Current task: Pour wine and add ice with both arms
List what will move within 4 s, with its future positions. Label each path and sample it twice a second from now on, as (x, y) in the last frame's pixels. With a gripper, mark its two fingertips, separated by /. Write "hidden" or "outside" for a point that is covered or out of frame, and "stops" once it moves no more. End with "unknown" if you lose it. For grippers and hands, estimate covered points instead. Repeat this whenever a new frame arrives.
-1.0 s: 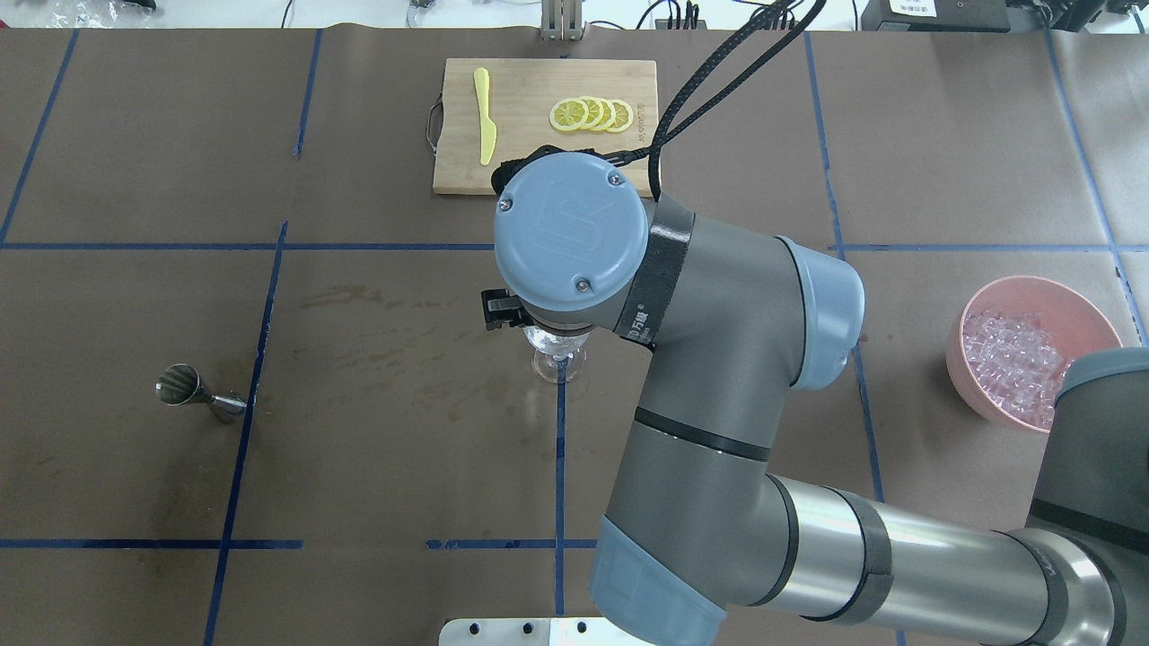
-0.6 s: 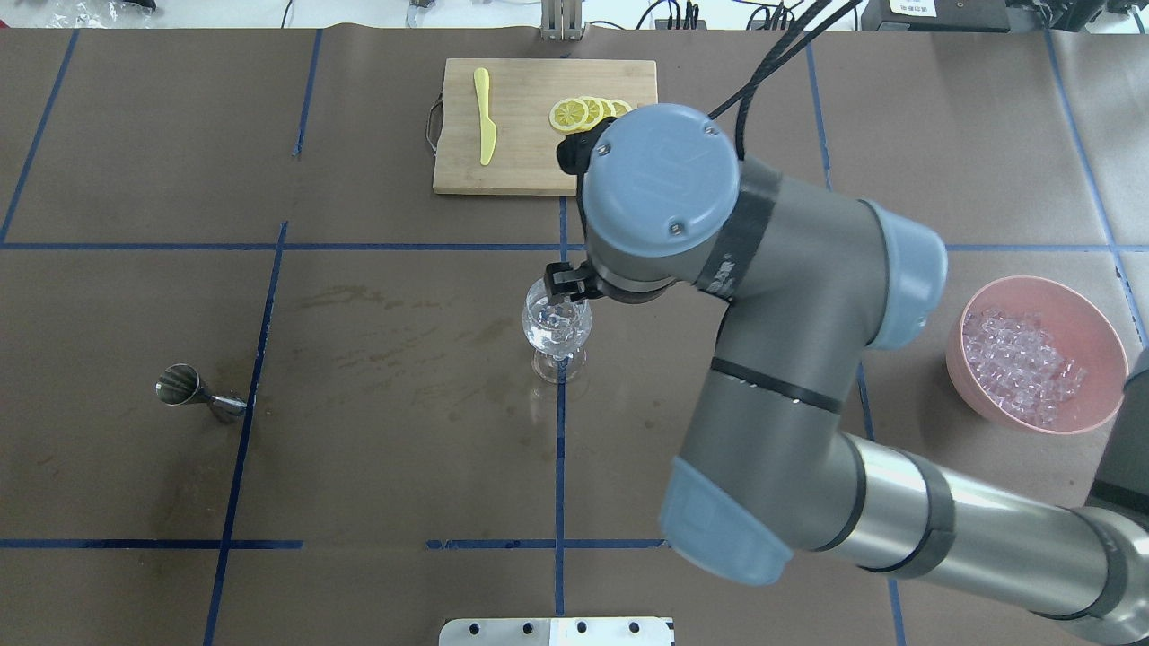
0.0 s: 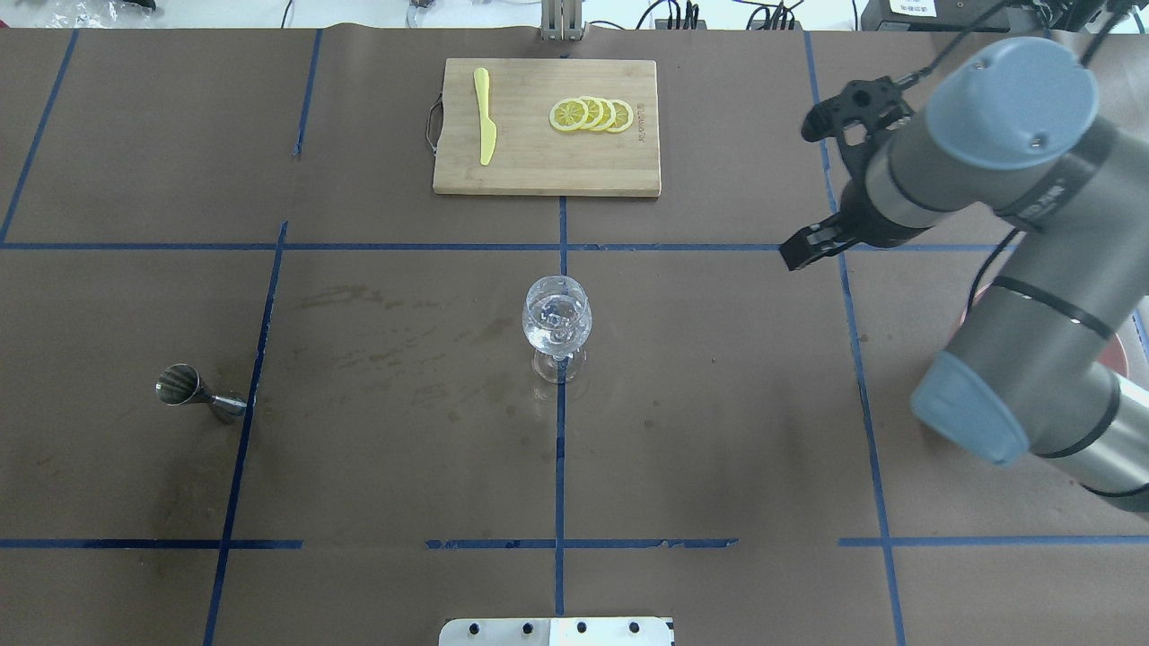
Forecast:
robot's right gripper: (803, 255)/(873, 227) (1038, 265)/(1110, 238) outside outside outside outside stops

